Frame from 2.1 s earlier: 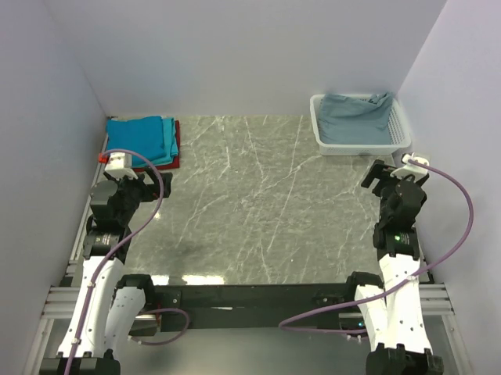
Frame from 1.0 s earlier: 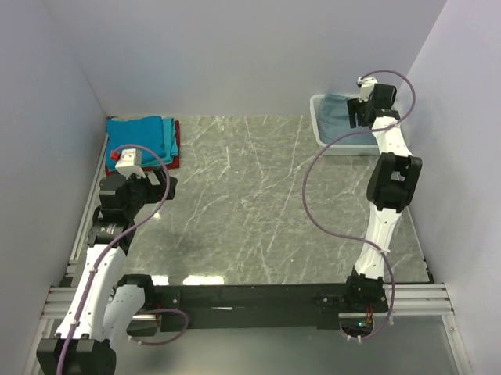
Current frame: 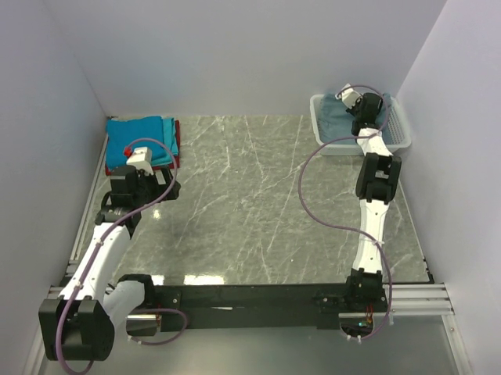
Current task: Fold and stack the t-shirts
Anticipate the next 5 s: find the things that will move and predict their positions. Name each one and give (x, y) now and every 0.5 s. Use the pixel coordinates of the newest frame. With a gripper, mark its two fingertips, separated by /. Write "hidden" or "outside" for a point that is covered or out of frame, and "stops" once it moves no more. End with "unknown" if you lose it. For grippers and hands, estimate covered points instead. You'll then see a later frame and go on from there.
grey-blue t-shirt: (354, 120) (352, 115) (327, 92) (310, 169) (306, 234) (306, 234) (306, 234) (306, 234) (306, 233) (301, 225) (271, 139)
robot's left gripper: (155, 187)/(179, 185) (154, 183)/(179, 182) (150, 178)/(176, 178) (148, 175)/(175, 177) (169, 178)/(191, 184) (227, 224)/(242, 232) (241, 261)/(253, 269) (250, 259)/(250, 259) (248, 245)/(248, 245) (242, 248)/(242, 248) (199, 128)/(199, 128)
robot's right gripper: (367, 106)/(367, 106) (355, 91)/(355, 91) (351, 36)/(351, 36) (320, 128)/(337, 121) (298, 183)/(308, 172) (323, 199)/(330, 194) (320, 218)/(326, 213) (320, 217)/(320, 217) (310, 214)/(318, 207) (307, 212)/(307, 212) (323, 105)/(323, 105)

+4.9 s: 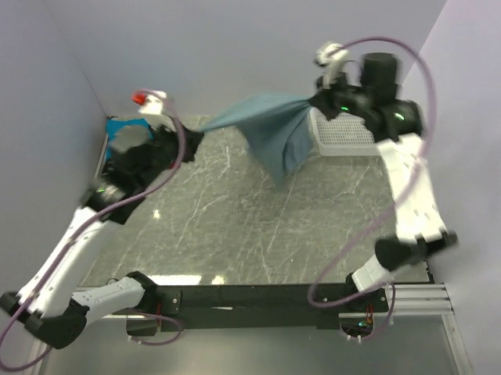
grey-blue t-shirt: (270, 131) (275, 192) (276, 196) (276, 196) (276, 196) (265, 182) (284, 192) (285, 201) stops
robot's left gripper: (203, 135)/(203, 135) (209, 228)/(226, 234) (224, 206)/(242, 207) (258, 180)/(274, 181) (271, 186)/(271, 186) (195, 136)/(195, 136) (170, 179)/(193, 181) (235, 209)/(249, 224) (287, 243)/(291, 267) (314, 252)/(315, 259) (278, 232)/(278, 232)
robot's right gripper: (310, 101)/(310, 101) (319, 220)/(332, 205) (306, 193)/(316, 184) (292, 172)/(303, 166) (291, 177)/(291, 177) (322, 130)/(322, 130) (332, 201)/(348, 188) (331, 208)/(344, 199) (337, 201)/(347, 198) (340, 201)/(350, 199) (347, 197)/(358, 197)

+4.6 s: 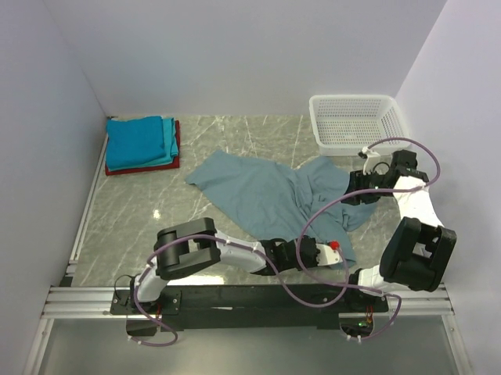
grey-blue t-shirt: (285, 204) (283, 204) (282, 203) (276, 206) (292, 202) (296, 199) (233, 207) (228, 210) stops
robot's left gripper: (315, 253)/(315, 253) (263, 224)/(263, 224) (246, 239)/(246, 239) (238, 234)/(238, 234) (228, 197)/(228, 197) (188, 163)/(188, 163) (156, 159)/(181, 149) (172, 147)/(193, 145) (180, 164)/(195, 162) (183, 164)/(191, 162) (186, 167)/(189, 167)
robot's right gripper: (342, 200)/(351, 198) (348, 197)/(359, 196) (355, 201)/(366, 200) (354, 196)/(354, 196) (394, 128)/(394, 128) (362, 81)/(362, 81) (305, 125)/(322, 123) (293, 177)/(303, 170) (291, 185)/(300, 179) stops

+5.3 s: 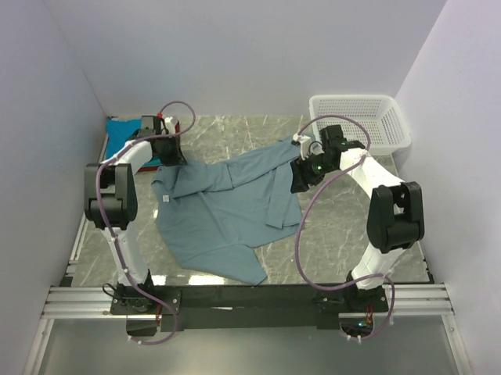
grey-blue t-shirt: (228, 210) (228, 208) (228, 208) (228, 208) (228, 207) (227, 211) (233, 233) (237, 246) stops
robot's left gripper: (186, 163)/(186, 163) (183, 153)/(183, 153) (184, 153)/(184, 153) (183, 151)/(183, 151) (180, 151)/(180, 151) (148, 119)/(148, 119) (142, 123)/(142, 123) (162, 176)/(162, 176) (158, 181)/(158, 181) stops
robot's right gripper: (292, 191)/(300, 185) (293, 210)/(300, 205) (275, 229)/(281, 219) (273, 230)/(278, 219) (286, 217)/(286, 217) (357, 219)/(357, 219) (370, 246)/(377, 235) (309, 236)/(310, 221) (274, 236)/(271, 227) (277, 243)/(274, 235) (277, 239)/(277, 238)

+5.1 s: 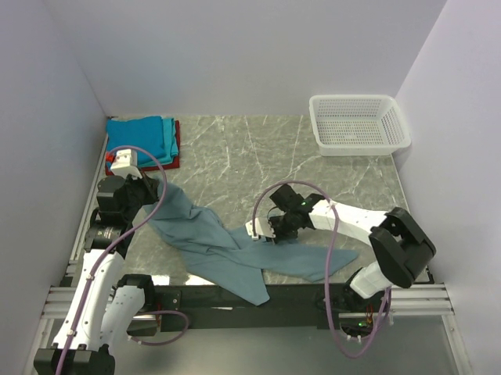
grey-blue t-shirt: (237, 245) (237, 244) (235, 207) (234, 171) (249, 207) (258, 229) (244, 213) (239, 189) (233, 150) (239, 156) (239, 221)
robot's left gripper: (157, 180)/(157, 180) (157, 180)/(157, 180) (144, 150)/(144, 150) (38, 118)/(38, 118) (64, 110)/(64, 110) (165, 134)/(165, 134) (162, 115)/(162, 115) (153, 94)/(153, 94) (127, 79)/(127, 79) outside (18, 76)/(18, 76)
robot's right gripper: (278, 237)/(277, 236) (277, 221)/(277, 221) (303, 138)/(303, 138) (482, 112)/(482, 112) (453, 101)/(453, 101) (333, 137)/(333, 137) (316, 137)/(316, 137) (316, 112)/(316, 112) (330, 98)/(330, 98) outside (430, 77)/(430, 77)

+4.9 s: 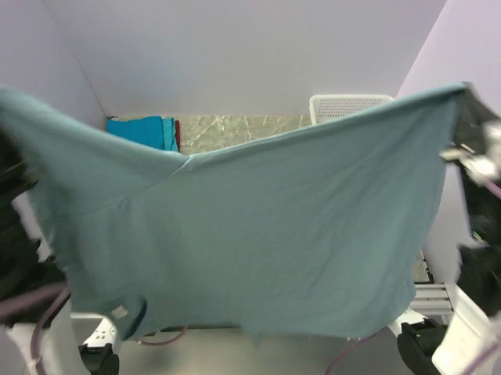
grey-blue t-shirt: (240, 219) (235, 238) (234, 222) (228, 210) (228, 211) (229, 213) (229, 216) (229, 218) (229, 221) stops
robot's left gripper: outside (147, 124)/(147, 124) (150, 122)/(150, 122) (137, 114)/(137, 114) (144, 124)/(144, 124) (141, 126)/(141, 126) (142, 137)/(142, 137) (144, 148)/(144, 148) (146, 154)/(146, 154) (151, 162)/(151, 162) (153, 166)/(153, 166)
robot's right gripper: (458, 75)/(458, 75) (322, 125)/(322, 125) (302, 125)/(302, 125) (299, 115)/(299, 115) (298, 124)/(298, 124) (303, 127)/(303, 127) (306, 129)/(306, 129) (307, 134)/(307, 134) (308, 138)/(308, 138) (309, 141)/(309, 141) (311, 141)/(311, 141)

